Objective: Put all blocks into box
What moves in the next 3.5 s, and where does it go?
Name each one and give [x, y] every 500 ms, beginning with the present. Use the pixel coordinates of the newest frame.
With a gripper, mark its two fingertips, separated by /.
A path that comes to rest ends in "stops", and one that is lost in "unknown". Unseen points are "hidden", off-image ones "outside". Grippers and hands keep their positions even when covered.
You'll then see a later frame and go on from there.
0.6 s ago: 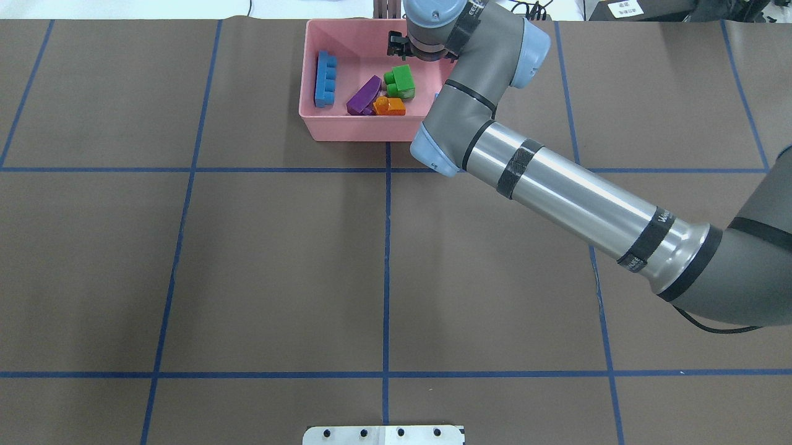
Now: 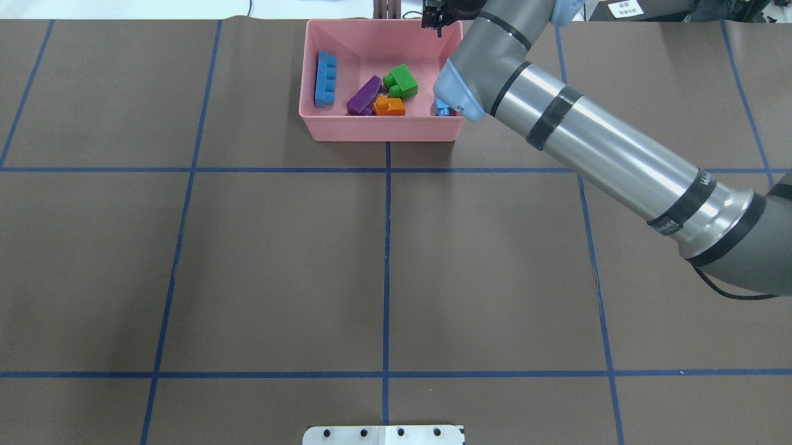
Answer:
robot's right gripper: [445, 32]/[492, 29] [539, 6]/[590, 1] [721, 46]/[771, 35] outside outside outside outside outside

